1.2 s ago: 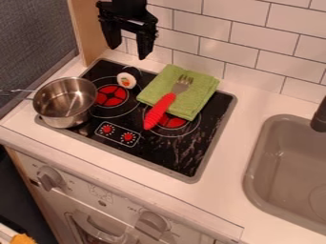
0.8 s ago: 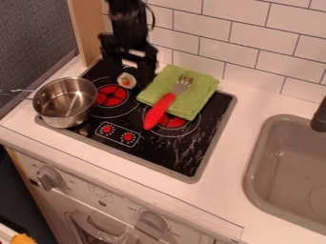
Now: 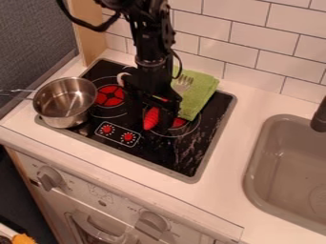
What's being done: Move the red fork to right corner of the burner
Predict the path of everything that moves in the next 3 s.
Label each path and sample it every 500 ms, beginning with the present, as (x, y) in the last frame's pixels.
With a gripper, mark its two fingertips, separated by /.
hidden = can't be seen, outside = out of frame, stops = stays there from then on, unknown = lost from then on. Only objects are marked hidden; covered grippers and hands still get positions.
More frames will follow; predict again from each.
red-handled fork: (167, 102) (168, 103) (177, 109) (199, 124) (213, 138) (211, 145) (213, 151)
black robot gripper: (135, 118)/(165, 130) (138, 122)/(160, 131) (149, 132)/(166, 139) (172, 149)/(190, 157) (185, 167)/(206, 174) (184, 174)/(205, 181) (171, 169)/(208, 182)

